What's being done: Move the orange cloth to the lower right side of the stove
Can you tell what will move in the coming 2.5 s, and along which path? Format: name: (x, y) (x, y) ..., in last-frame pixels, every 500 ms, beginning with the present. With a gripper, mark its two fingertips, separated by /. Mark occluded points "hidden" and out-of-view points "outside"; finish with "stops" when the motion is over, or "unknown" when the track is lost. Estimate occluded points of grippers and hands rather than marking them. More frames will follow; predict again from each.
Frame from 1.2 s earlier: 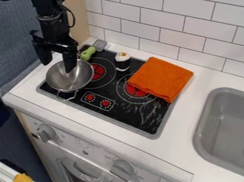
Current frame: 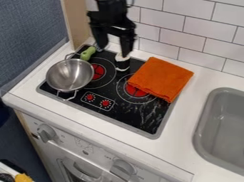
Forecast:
orange cloth: (161, 79) (161, 79) (161, 79) (156, 90) (147, 109) (140, 123)
black robot gripper: (102, 48)/(125, 57) (132, 60)/(155, 69) (145, 72)/(167, 81) (139, 85)/(160, 97) (129, 104)/(150, 119) (121, 118)/(141, 137)

